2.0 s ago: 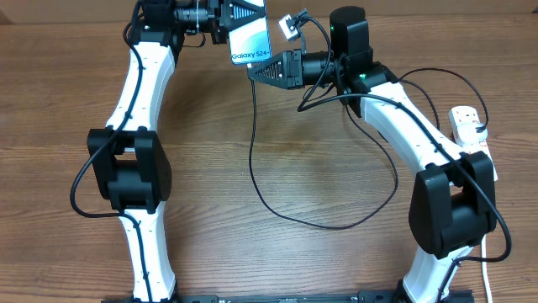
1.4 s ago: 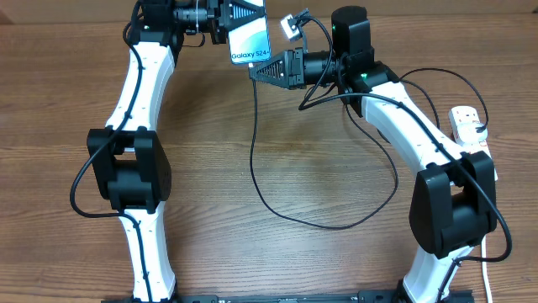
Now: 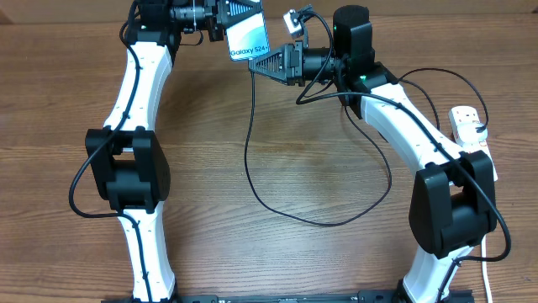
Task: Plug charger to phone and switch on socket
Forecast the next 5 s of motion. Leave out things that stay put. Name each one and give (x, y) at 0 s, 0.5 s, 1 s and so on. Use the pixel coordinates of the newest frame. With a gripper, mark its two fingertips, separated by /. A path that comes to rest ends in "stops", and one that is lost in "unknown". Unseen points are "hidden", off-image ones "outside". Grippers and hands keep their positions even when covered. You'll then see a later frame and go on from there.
Galaxy smartphone with blue screen: (244, 20) (244, 20) (249, 26) (255, 29) (255, 29) (256, 31) (258, 32) (260, 32) (261, 34) (264, 36) (271, 38)
robot's left gripper: (260, 11)/(260, 11) (261, 12)/(261, 11) (271, 21)/(271, 21) (271, 22)/(271, 22) (271, 22)/(271, 22) (272, 25)/(272, 25) (276, 26)/(276, 26) (276, 26)/(276, 26) (278, 29)/(278, 29) (283, 32)/(283, 32) (294, 36)/(294, 36)
robot's right gripper: (252, 65)/(252, 65) (254, 66)/(254, 66) (261, 53)/(269, 60) (269, 90)/(279, 104) (271, 94)/(278, 98) (270, 83)/(273, 86) (258, 85)/(259, 86) (256, 83)/(256, 83) (260, 69)/(267, 76) (274, 62)/(278, 66) (276, 63)/(276, 63)

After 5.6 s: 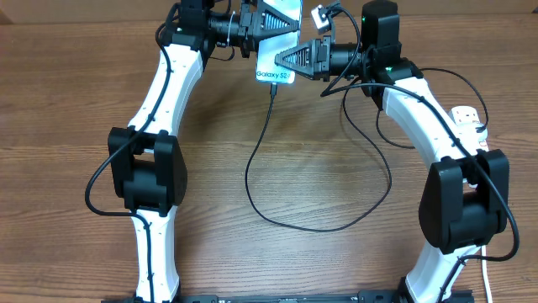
Galaxy smartphone with blue screen: (279, 40) (278, 65) (292, 84) (286, 96) (281, 109) (277, 116) stops
black charger cable: (367, 141) (367, 146) (370, 151) (370, 153) stops
robot's left gripper: (295, 45)/(296, 27) (277, 43)/(282, 20) (231, 77)/(254, 54) (208, 80)/(238, 64) (183, 84)/(216, 70) stops
robot's right gripper: (278, 62)/(278, 62) (280, 87)/(280, 87) (291, 103)/(291, 103) (286, 120)/(286, 120) (278, 127)/(279, 128) (271, 126)/(284, 128) (275, 125)/(291, 127) (279, 123)/(296, 125) (284, 117)/(306, 118) (297, 107)/(323, 111) (300, 106)/(333, 112)

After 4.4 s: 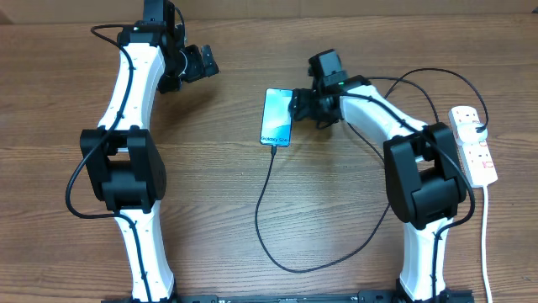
robot's left gripper: (182, 84)/(215, 70) (182, 84)/(215, 70) (182, 84)/(215, 70) (181, 83)/(215, 69) (138, 22)/(184, 6) (104, 17)/(160, 2) (125, 49)/(175, 34) (150, 118)/(193, 104) (161, 165)/(202, 150) (170, 170)/(207, 158) (179, 167)/(214, 161)
robot's right gripper: (293, 109)/(318, 112) (300, 106)/(333, 112) stops

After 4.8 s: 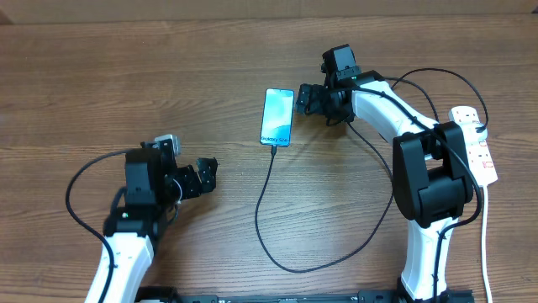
robot's left gripper: (177, 172)/(213, 164) (180, 169)/(214, 163) (181, 175)/(215, 170) (181, 182)/(215, 179) (178, 192)/(212, 187) (168, 196)/(204, 189) (158, 183)/(198, 182) (150, 177)/(194, 179) stops

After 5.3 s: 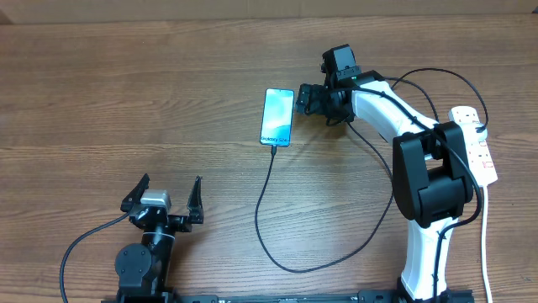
robot's right gripper: (300, 106)/(333, 111) (303, 92)/(337, 98) (349, 99)/(395, 104) (371, 126)/(420, 131) (365, 154)/(406, 160) (361, 177)/(399, 183) (362, 169)/(399, 174) (363, 177)/(400, 181) (362, 180)/(400, 179) (369, 178)/(408, 175) (375, 174)/(418, 166)

